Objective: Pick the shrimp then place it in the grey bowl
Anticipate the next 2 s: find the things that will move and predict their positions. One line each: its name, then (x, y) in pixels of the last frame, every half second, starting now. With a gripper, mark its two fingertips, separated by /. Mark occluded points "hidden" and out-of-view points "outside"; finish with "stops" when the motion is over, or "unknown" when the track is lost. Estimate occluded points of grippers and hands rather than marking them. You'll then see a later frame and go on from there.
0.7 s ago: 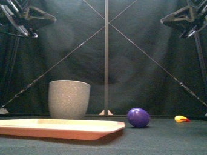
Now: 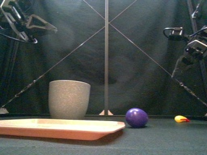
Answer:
left gripper: (57, 30)/(56, 32) (58, 30)/(57, 32) (58, 31)/(57, 33) (57, 33)/(56, 35) (57, 35)/(56, 36)
right gripper: (172, 77)/(173, 78) (173, 81)/(175, 80) (175, 91)/(177, 90) (180, 107)/(178, 106) (183, 120)/(180, 119)

